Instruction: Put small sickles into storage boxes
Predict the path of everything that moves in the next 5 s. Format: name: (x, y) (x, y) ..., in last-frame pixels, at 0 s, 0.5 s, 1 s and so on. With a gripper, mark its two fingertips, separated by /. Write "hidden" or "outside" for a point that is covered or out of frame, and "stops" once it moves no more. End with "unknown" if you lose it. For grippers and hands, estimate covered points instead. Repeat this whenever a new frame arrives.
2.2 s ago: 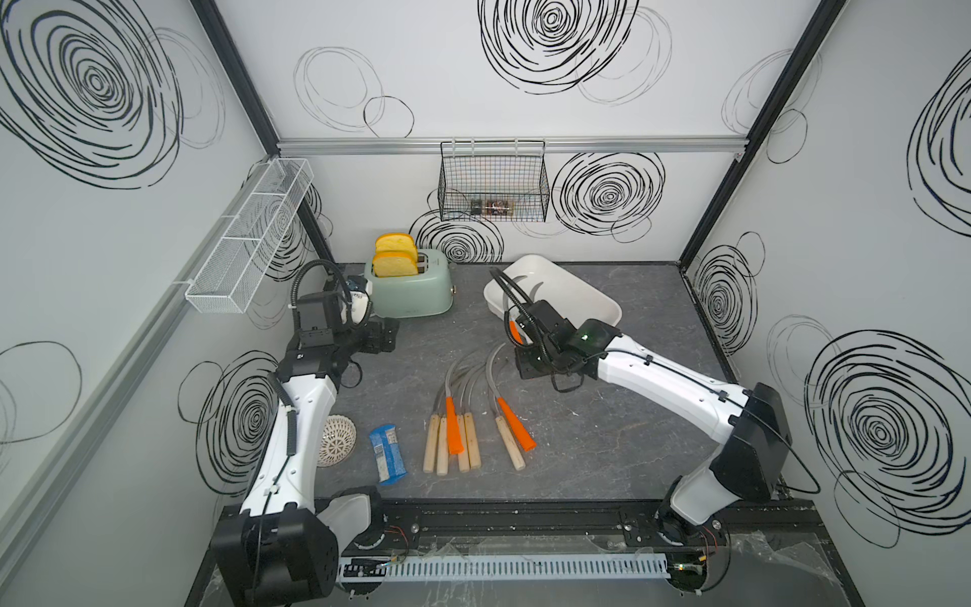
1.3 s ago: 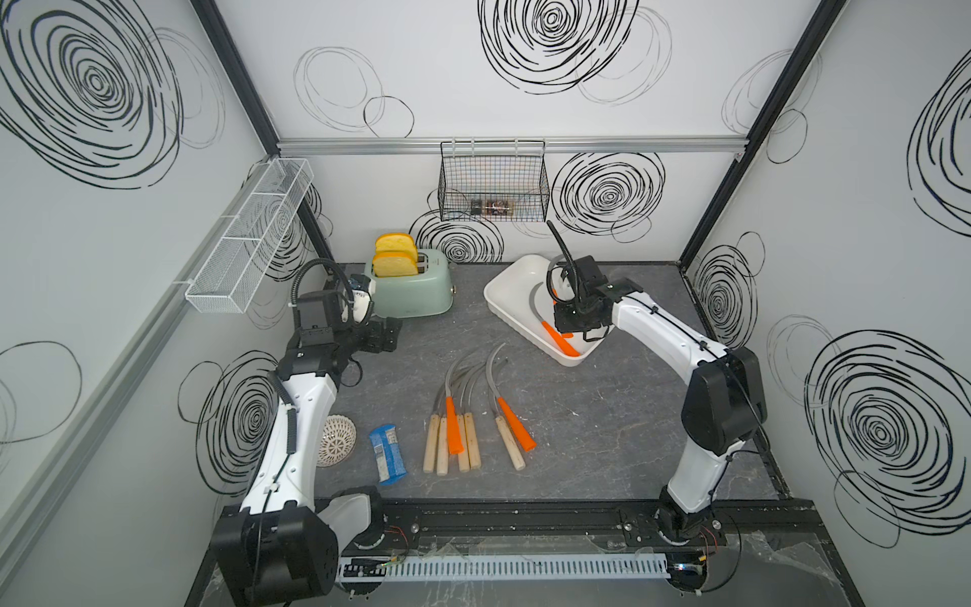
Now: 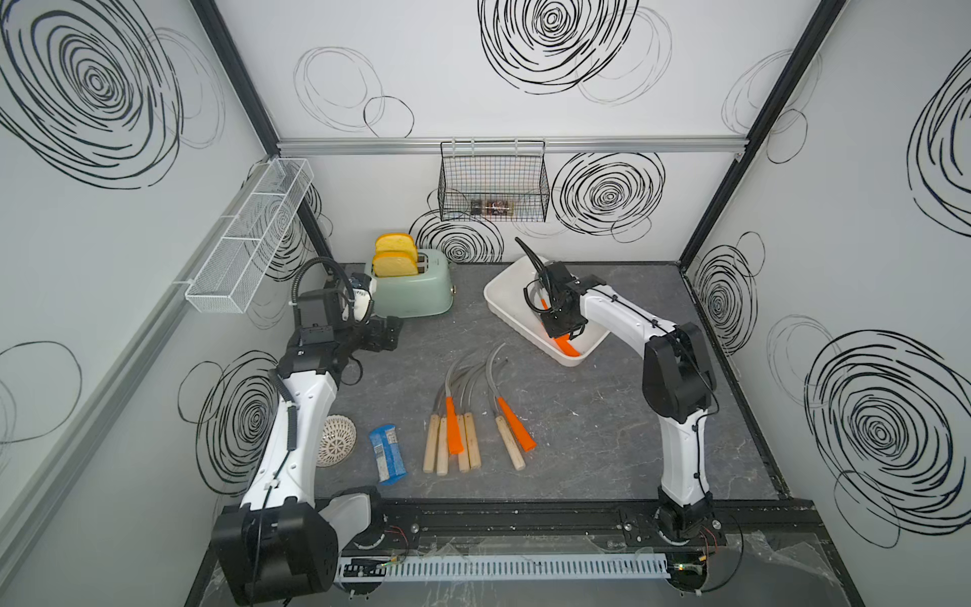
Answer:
left gripper: (402, 323)/(396, 344) (402, 323)/(396, 344) (402, 323)/(396, 344) (403, 321)/(396, 342) (405, 319)/(399, 341) (408, 318)/(401, 341) (410, 317)/(403, 340) (412, 321)/(405, 343) (416, 329)/(407, 352) (419, 338)/(410, 361) (421, 341)/(412, 364)
right gripper: (552, 338)/(561, 332) (551, 340)/(561, 334) (552, 341)/(562, 335) (554, 343)/(563, 337) (554, 343)/(563, 337) (552, 344)/(566, 335) (556, 336)/(573, 326) (555, 345)/(572, 335) (539, 389)/(556, 379) (522, 433)/(540, 424) (515, 446)/(534, 437)

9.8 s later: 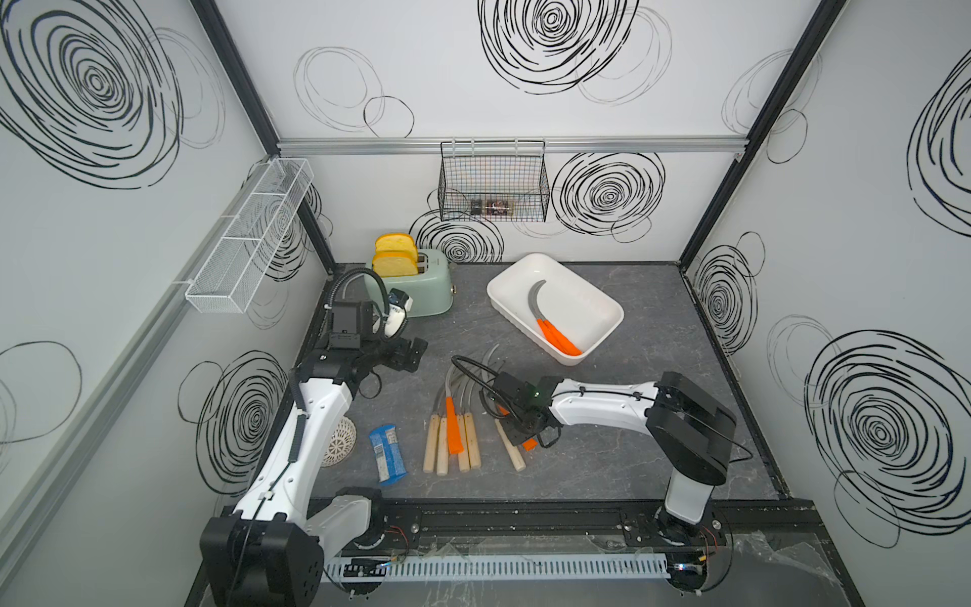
orange-handled sickle: (508, 405) (514, 389) (520, 373) (532, 352) (559, 318) (562, 309) (559, 314) (556, 317) stops
right gripper: (516, 436)/(526, 429) (523, 420)/(534, 414) (530, 404)/(541, 398) (541, 383)/(552, 377) (565, 346)/(575, 341) (565, 334)/(576, 329) (561, 334)/(572, 328) (559, 336)/(570, 330) stops

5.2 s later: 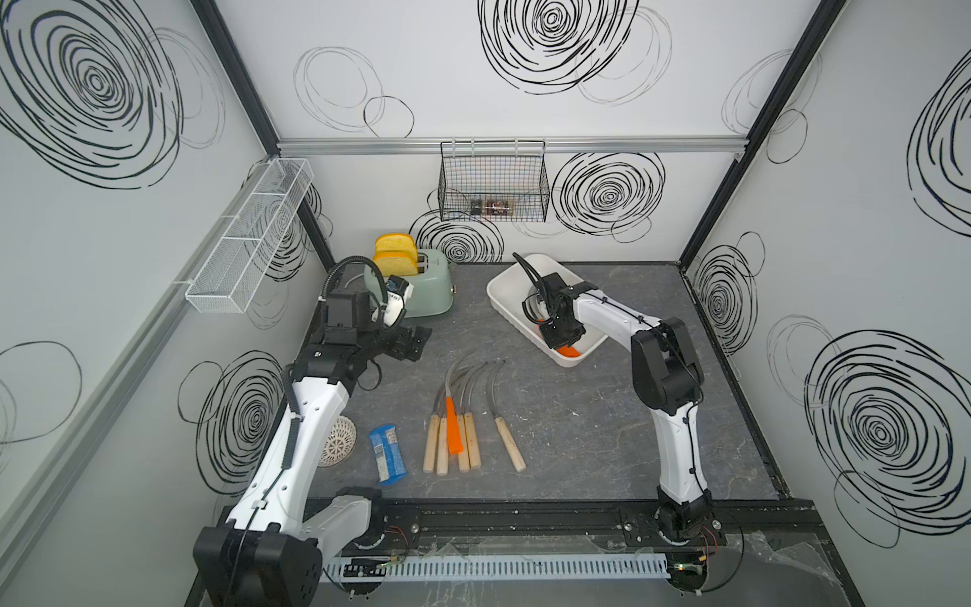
right gripper: (555, 343)/(566, 337) (553, 344)/(568, 335) (562, 326)/(579, 317) (559, 339)/(577, 331) (541, 381)/(559, 372) (528, 405)/(547, 397) (515, 422)/(535, 414) (499, 415)/(519, 408) (496, 421)/(516, 413) (497, 434)/(517, 426) (499, 447)/(519, 439)

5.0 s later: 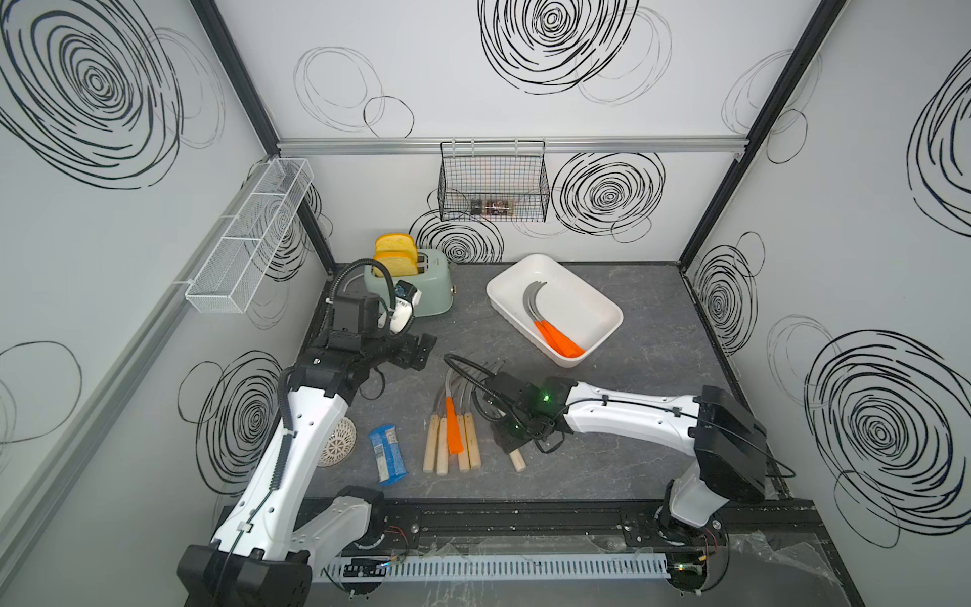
wooden-handled sickle: (505, 425) (505, 425) (505, 425) (505, 425) (505, 425) (506, 424) (509, 423) (513, 421) (520, 395) (534, 331) (557, 303)
left gripper: (435, 341)/(423, 364) (433, 340)/(422, 363) (418, 335)/(409, 359) stops
right gripper: (499, 448)/(519, 440) (500, 453)/(520, 445) (502, 457)/(522, 448) (502, 456)/(522, 446) (503, 455)/(521, 446) (507, 453)/(519, 446) (512, 453)/(521, 447) (517, 451)/(526, 445) (523, 427)/(533, 421) (534, 362)/(543, 357) (558, 328)/(567, 323)

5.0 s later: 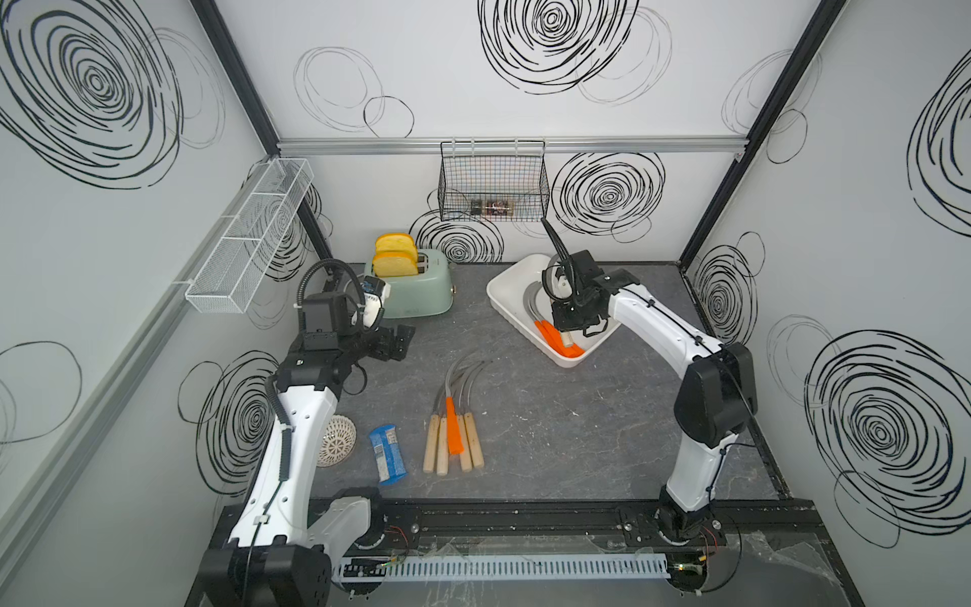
wooden-handled sickle: (557, 303) (554, 307) (551, 314) (549, 319) stops
right gripper: (558, 328)/(567, 323) (554, 328)/(563, 324) (552, 334)/(561, 329) (551, 339)/(560, 334) (551, 342)/(560, 336) (551, 343)/(560, 337) (551, 343)/(560, 337) (546, 344)/(563, 334) (521, 374)/(539, 364) (496, 403)/(515, 395) (476, 426)/(496, 419)

